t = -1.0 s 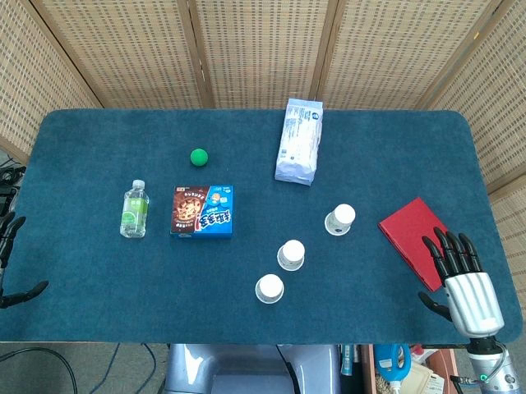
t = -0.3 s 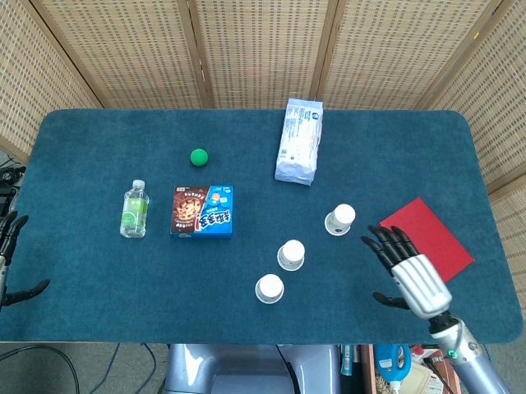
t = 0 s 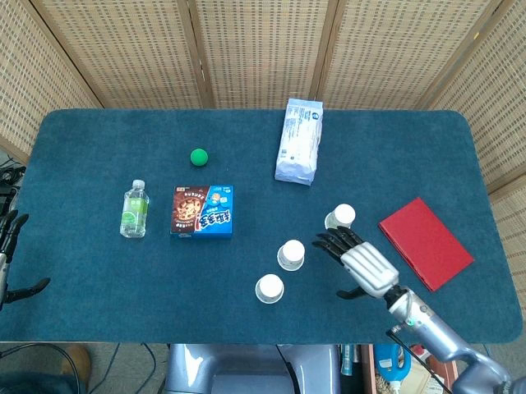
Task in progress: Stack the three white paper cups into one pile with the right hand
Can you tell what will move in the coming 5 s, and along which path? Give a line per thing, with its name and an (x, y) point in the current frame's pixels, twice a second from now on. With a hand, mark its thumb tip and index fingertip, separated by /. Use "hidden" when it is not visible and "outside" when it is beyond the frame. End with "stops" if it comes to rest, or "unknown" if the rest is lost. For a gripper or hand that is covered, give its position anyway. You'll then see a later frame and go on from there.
white paper cup: (291, 255) (291, 255) (291, 255) (289, 253) (298, 227) (338, 202) (349, 205) (349, 209) (346, 211) (342, 217) (341, 218)
right robot hand: (336, 293)/(312, 243) (303, 277)/(279, 235) (297, 268)/(283, 240) (295, 263)/(286, 237) (304, 240)/(295, 212) (340, 213)/(337, 187) (351, 216)/(347, 189) (350, 219)/(348, 192) (350, 221)/(346, 190) (349, 234)/(338, 181) (330, 271)/(302, 218)

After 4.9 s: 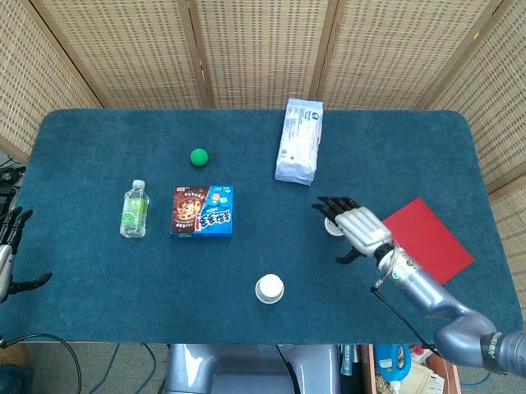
white paper cup: (270, 289) (270, 289) (270, 289) (271, 291) (274, 282) (293, 235) (337, 204) (344, 206) (348, 207) stops
right robot hand: (336, 260)/(311, 205) (307, 313)/(264, 272) (289, 315)/(248, 277) (285, 306)/(257, 279) (283, 294)/(263, 270) (302, 250)/(288, 222) (341, 217)/(335, 190) (346, 218)/(341, 192) (350, 218)/(346, 192) stops

